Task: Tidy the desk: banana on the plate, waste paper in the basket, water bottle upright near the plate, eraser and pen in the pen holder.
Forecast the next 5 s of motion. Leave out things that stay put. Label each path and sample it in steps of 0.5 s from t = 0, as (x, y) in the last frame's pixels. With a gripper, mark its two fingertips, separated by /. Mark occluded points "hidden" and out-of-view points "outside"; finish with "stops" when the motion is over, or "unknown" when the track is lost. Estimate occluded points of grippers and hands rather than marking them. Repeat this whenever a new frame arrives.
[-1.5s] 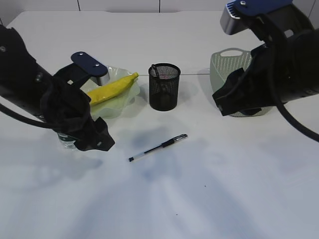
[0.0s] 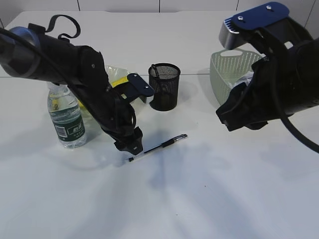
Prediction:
black and clear pen: (159, 147) (159, 147) (159, 147) (159, 147) (159, 145) (164, 133) (170, 118) (163, 101) (150, 80) (152, 69) (155, 58)
robot's left gripper: (128, 135)/(139, 150) (133, 149)/(142, 164) (133, 148)/(141, 162) (135, 153)/(138, 157) (136, 154)/(137, 155) (140, 145)/(140, 146) (148, 131)/(149, 132) (141, 121)/(142, 121) (127, 109)/(128, 109) (142, 103)/(143, 104) (141, 91)/(142, 91)
robot's right gripper: (221, 116)/(234, 108) (222, 116)/(234, 108) (222, 116)/(234, 109) (222, 117)/(234, 109) (223, 118)/(235, 111) (230, 106)/(243, 98) (231, 90)/(245, 84) (225, 75)/(239, 71) (215, 60)/(232, 57) (203, 44)/(225, 45) (180, 48)/(200, 52)

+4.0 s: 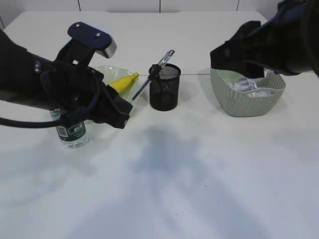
black and clear pen: (150, 80) (152, 69) (155, 58) (157, 49) (156, 48) stops
robot's left gripper: (127, 109)/(128, 109) (142, 103)/(143, 104) (141, 91)/(142, 91) (139, 83)/(140, 84) (138, 83)/(140, 84) (138, 83)/(140, 83) (138, 83)/(140, 83) (139, 83)/(140, 84) (139, 83)/(140, 84) (139, 83)/(140, 84) (137, 86)/(144, 90)
robot's right gripper: (215, 60)/(232, 57) (203, 44)/(225, 45) (180, 48)/(200, 52) (178, 40)/(198, 47) (168, 32)/(188, 40) (161, 37)/(180, 44) (159, 37)/(178, 45) (153, 34)/(170, 40) (159, 35)/(165, 38) (159, 34)/(163, 35) (159, 34)/(163, 35)

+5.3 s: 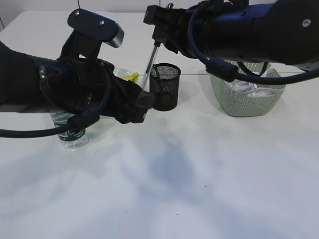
black and clear pen: (156, 48) (160, 46) (167, 41) (184, 28) (184, 26) (174, 30) (167, 32) (171, 31) (175, 29) (174, 35) (169, 44)
robot's left gripper: (133, 90)/(152, 100) (135, 104)/(154, 116) (110, 113)/(127, 123) (94, 123)/(110, 133) (85, 128)/(100, 140) (48, 134)/(67, 146) (39, 131)/(60, 141) (39, 129)/(60, 139) (40, 127)/(60, 137) stops
robot's right gripper: (159, 34)/(162, 35) (160, 34)/(164, 34) (165, 30)/(169, 30) (186, 14)/(189, 13) (184, 19)/(187, 18) (174, 20)/(177, 19) (165, 23)/(168, 22) (175, 26)/(177, 25) (180, 22)/(182, 22) (173, 26)/(176, 25) (170, 34)/(172, 33)

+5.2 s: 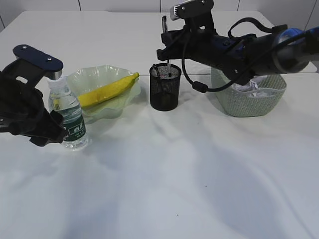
black and clear pen: (167, 46) (165, 47) (162, 60) (159, 80) stops
robot's left gripper: (39, 125)/(60, 136) (39, 125)/(59, 136) (39, 125)/(59, 136) (37, 125)/(57, 136) (26, 115)/(47, 126) (6, 106)/(30, 117) outside/(17, 115) outside/(6, 117) outside outside outside
robot's right gripper: (167, 37)/(170, 36) (164, 37)/(166, 36) (160, 41)/(169, 37) (163, 42)/(172, 37) (182, 30)/(192, 25) (195, 21)/(206, 15) (196, 27)/(209, 20) (196, 50)/(209, 42) (228, 63)/(244, 53) (276, 41)/(295, 30) outside

